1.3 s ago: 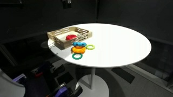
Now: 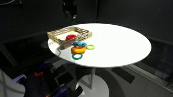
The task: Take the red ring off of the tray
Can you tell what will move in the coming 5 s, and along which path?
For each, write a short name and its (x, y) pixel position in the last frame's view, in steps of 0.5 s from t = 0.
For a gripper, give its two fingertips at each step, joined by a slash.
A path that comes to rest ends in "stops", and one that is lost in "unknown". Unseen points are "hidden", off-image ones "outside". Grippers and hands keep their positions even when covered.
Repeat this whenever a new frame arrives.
red ring: (71, 38) (71, 38) (71, 38) (71, 38) (71, 38) (71, 38) (71, 38) (71, 38) (71, 37) (74, 33) (77, 29)
gripper: (73, 22)/(67, 20) (72, 30)/(66, 27) (74, 34)/(68, 32) (76, 37)/(70, 35) (77, 39)/(71, 36) (77, 39)/(71, 36) (77, 39)/(71, 37) (76, 41)/(71, 39) (75, 39)/(72, 38) (76, 34)/(74, 34) (81, 31)/(79, 31)

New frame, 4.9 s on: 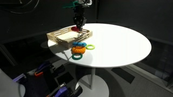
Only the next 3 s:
red ring: (77, 29) (83, 30) (84, 34) (84, 38) (82, 40) stops
gripper: (80, 31)/(78, 31) (86, 33)/(84, 32) (88, 37)/(86, 36) (84, 43)/(83, 42) (85, 43)/(82, 41) (85, 38)/(81, 35) (82, 27)/(77, 25)

